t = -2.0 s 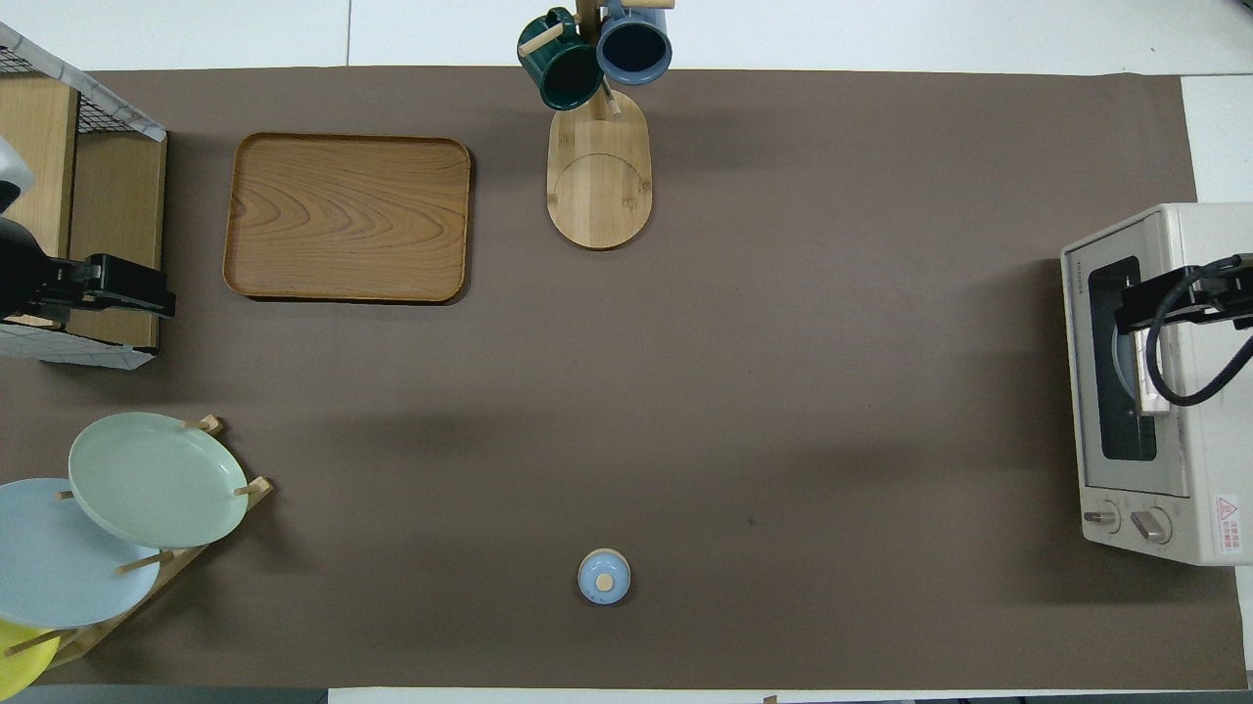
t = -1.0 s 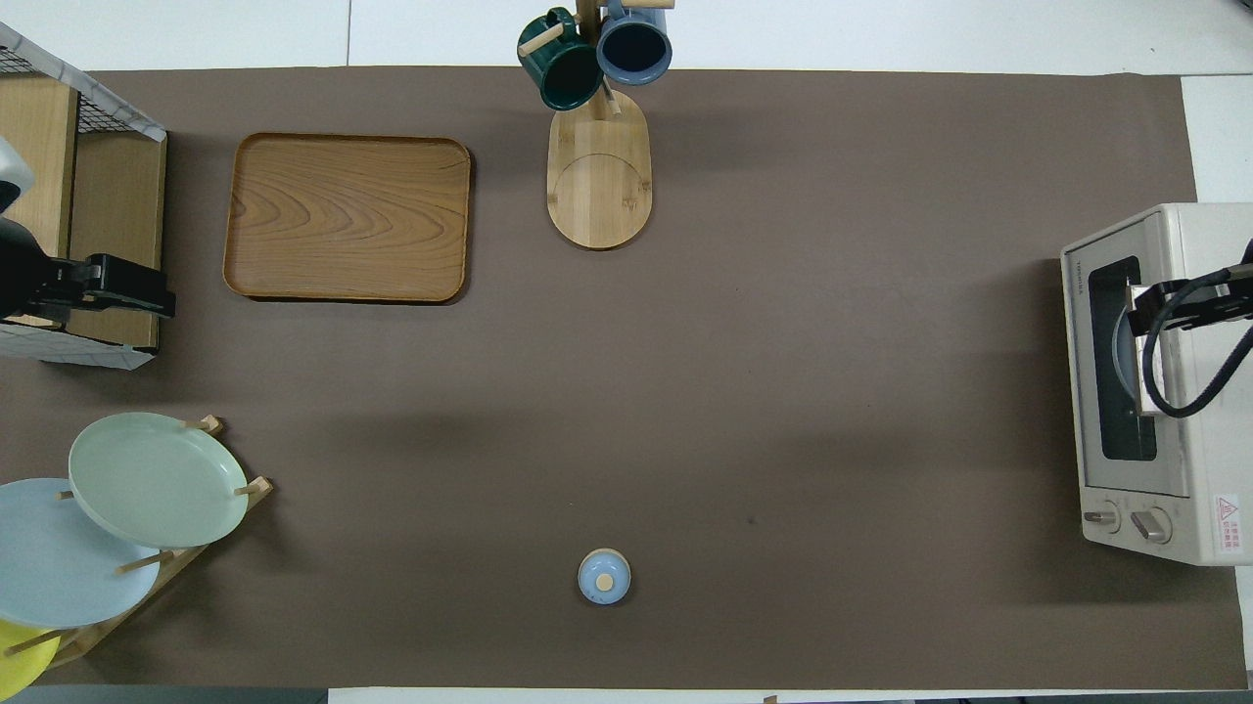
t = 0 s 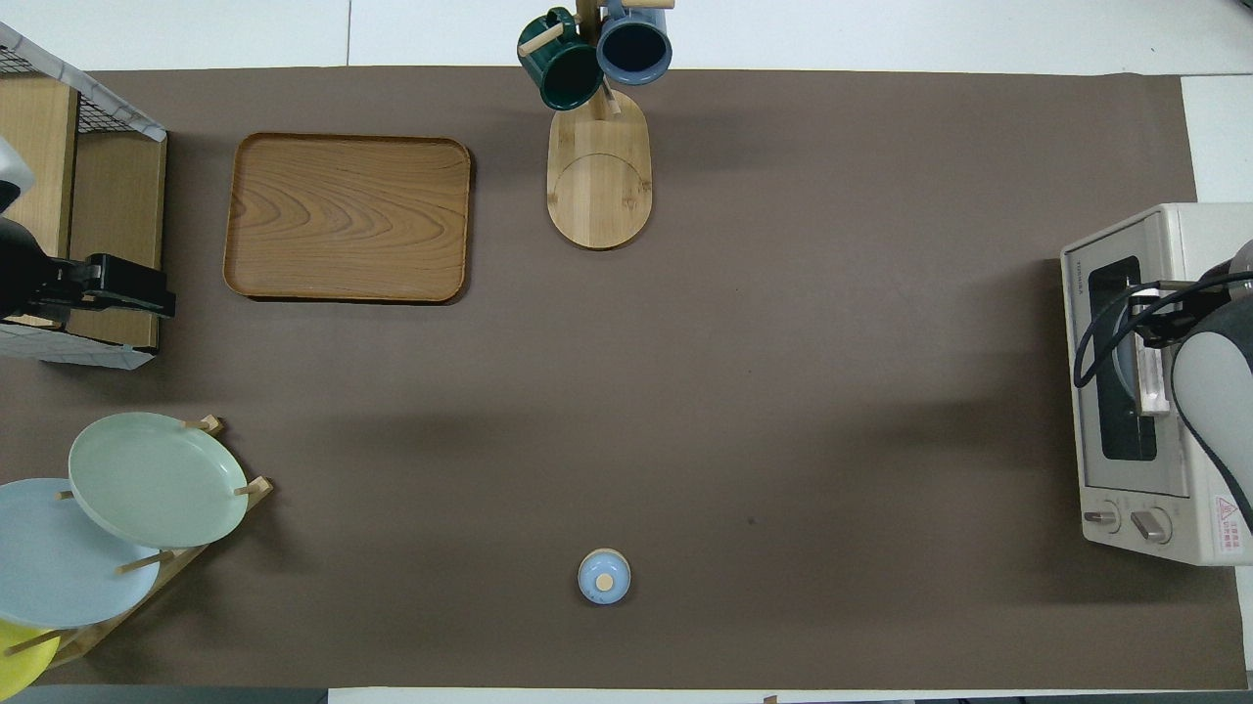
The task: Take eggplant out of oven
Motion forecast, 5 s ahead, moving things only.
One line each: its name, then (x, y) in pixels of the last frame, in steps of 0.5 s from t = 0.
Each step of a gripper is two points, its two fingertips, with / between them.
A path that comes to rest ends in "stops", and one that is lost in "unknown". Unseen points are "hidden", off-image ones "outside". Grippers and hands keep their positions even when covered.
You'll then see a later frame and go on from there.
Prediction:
toaster oven door: (1128, 356) (1111, 356) (1066, 359) (1027, 365) (1016, 368) stops
light blue plate: hidden hidden hidden hidden hidden hidden (1108, 344) (1108, 344) (1108, 344) (1072, 336) hidden
dark purple eggplant: hidden hidden hidden hidden hidden hidden hidden (1098, 344) (1098, 344) (1061, 336) hidden
robot's right gripper: (1156, 337)/(1155, 337) (1141, 344)/(1140, 344) (1037, 348)/(1036, 348) (955, 351)/(954, 351) (936, 348)/(935, 348) (945, 333)/(935, 332) (1048, 341)/(1014, 341) (1052, 358)/(1021, 360) (1048, 364)/(1029, 365) (1020, 357)/(1018, 357) (882, 352)/(880, 352)

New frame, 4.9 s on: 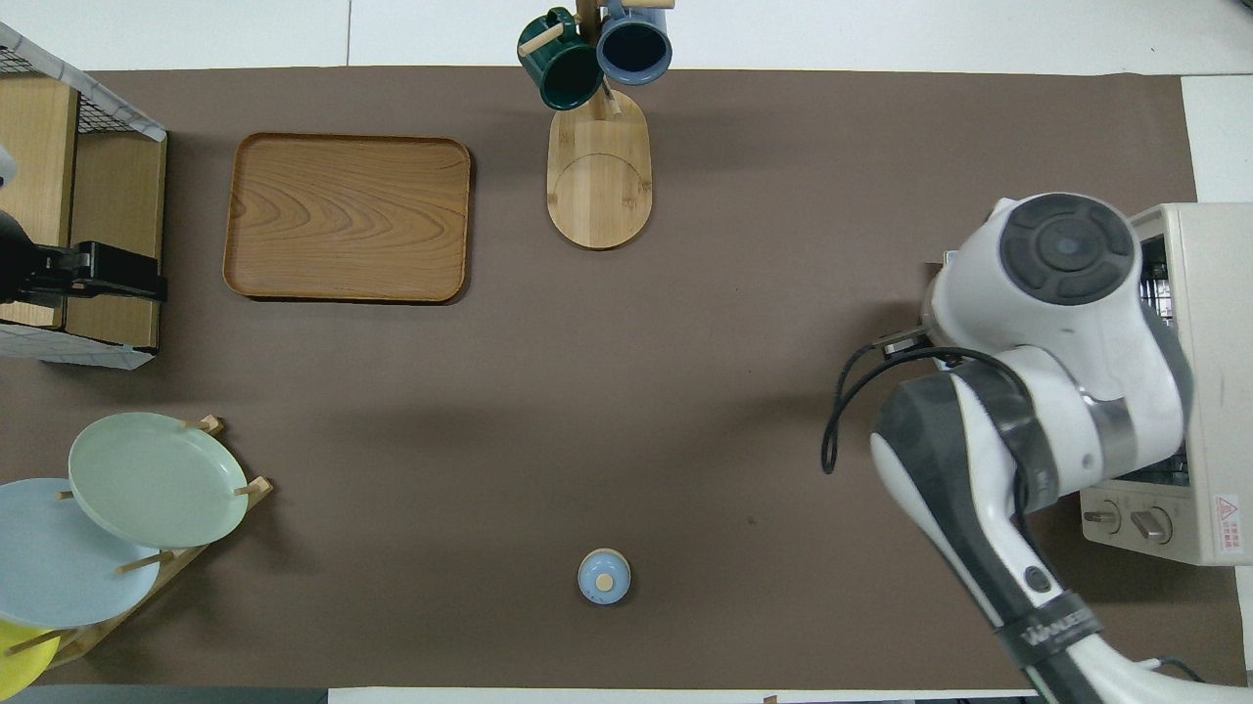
toaster oven door: (1016, 368) (1016, 368) (1016, 368) (1016, 368) (1016, 368) (1016, 368) (1016, 368) (1016, 368) (1016, 368) (1032, 364) (1075, 357)
light blue plate: hidden (819, 362) (688, 396) (610, 410) stops
dark purple eggplant: hidden (810, 364) (682, 398) (604, 412) (598, 412) (597, 413) (597, 413) (597, 413) (597, 413) (572, 380) (464, 294)
robot's left gripper: (153, 287)/(53, 293) (154, 287)/(54, 293) (140, 290)/(40, 298) (143, 289)/(44, 297) (159, 294)/(61, 300) (365, 313)/(273, 325) (596, 383)/(519, 392) (646, 423)/(578, 434) (631, 422)/(588, 430) (611, 402)/(592, 406) (471, 286)/(451, 292)
robot's right gripper: (929, 347)/(927, 348) (736, 386)/(734, 386) (552, 419)/(551, 419) (539, 411)/(532, 411) (590, 385)/(565, 385) (805, 336)/(805, 336) (898, 347)/(898, 347) (922, 355)/(921, 355) (938, 352)/(938, 352) (957, 344)/(957, 344) (1062, 330)/(1062, 330)

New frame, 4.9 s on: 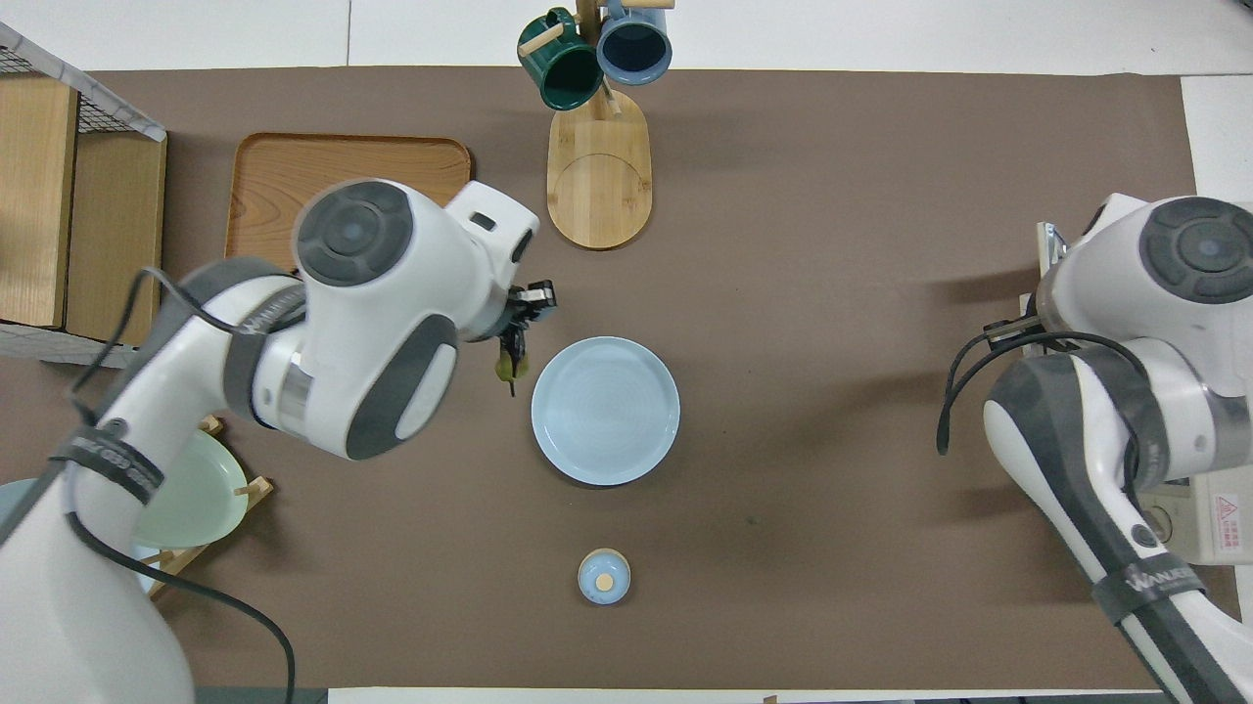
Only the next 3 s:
toaster oven door: (1063, 358) (1107, 357) (1128, 356) stops
dark purple eggplant: (503, 315) (355, 239) (307, 193) (329, 196) stops
robot's left gripper: (524, 319)/(504, 325) (341, 238)/(321, 242) (329, 197)/(310, 200) (343, 199)/(316, 201) (341, 187)/(273, 193) (243, 190)/(158, 198) (137, 270)/(30, 281)
robot's right gripper: (1025, 333)/(1025, 333) (1135, 336)/(1134, 336) (1182, 314)/(1175, 315) (1202, 318)/(1115, 332) (1190, 324)/(1086, 334) (1199, 322)/(1094, 332) (1211, 318)/(1103, 328)

